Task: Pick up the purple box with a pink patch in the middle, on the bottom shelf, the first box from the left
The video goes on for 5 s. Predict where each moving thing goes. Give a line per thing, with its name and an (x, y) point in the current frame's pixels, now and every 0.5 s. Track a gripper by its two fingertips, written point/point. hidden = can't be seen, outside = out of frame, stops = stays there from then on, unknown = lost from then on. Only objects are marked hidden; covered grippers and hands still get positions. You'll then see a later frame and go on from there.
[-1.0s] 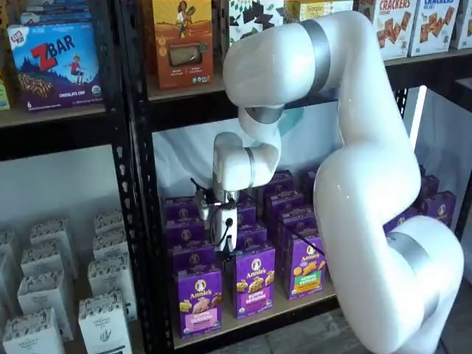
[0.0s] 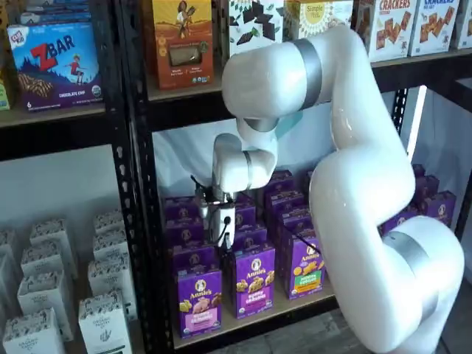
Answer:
white gripper with black fingers: (227, 270)/(221, 256) (219, 278)/(213, 264) (216, 286)/(210, 271) (216, 289)/(209, 275) (215, 291)/(209, 276) (214, 292)/(208, 278) stops

